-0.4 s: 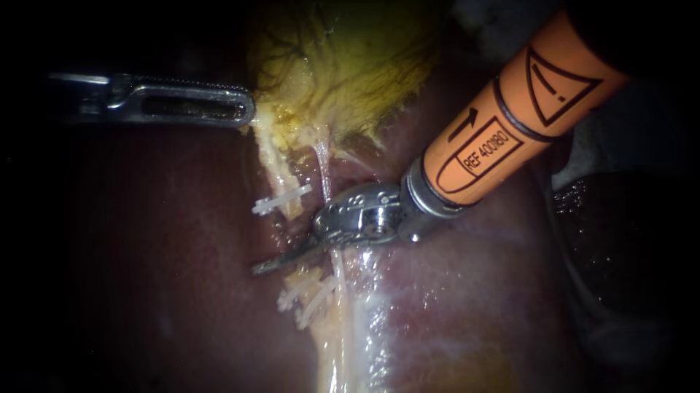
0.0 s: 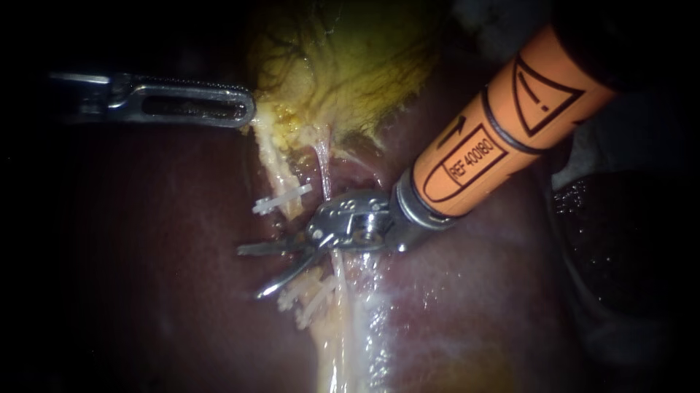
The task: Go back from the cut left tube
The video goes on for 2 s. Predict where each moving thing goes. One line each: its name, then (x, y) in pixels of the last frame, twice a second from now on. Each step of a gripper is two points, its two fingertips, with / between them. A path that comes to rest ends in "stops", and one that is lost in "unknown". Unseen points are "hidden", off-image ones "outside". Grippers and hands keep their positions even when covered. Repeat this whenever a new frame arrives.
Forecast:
left gripper: (254, 102)/(255, 111) (254, 102)/(255, 111) (254, 102)/(255, 111) (266, 109)/(267, 119) (280, 119)/(281, 129)
right gripper: (237, 251)/(257, 297) (280, 250)/(280, 307) (378, 231)/(374, 294) (410, 219)/(407, 284) (426, 209)/(424, 274)

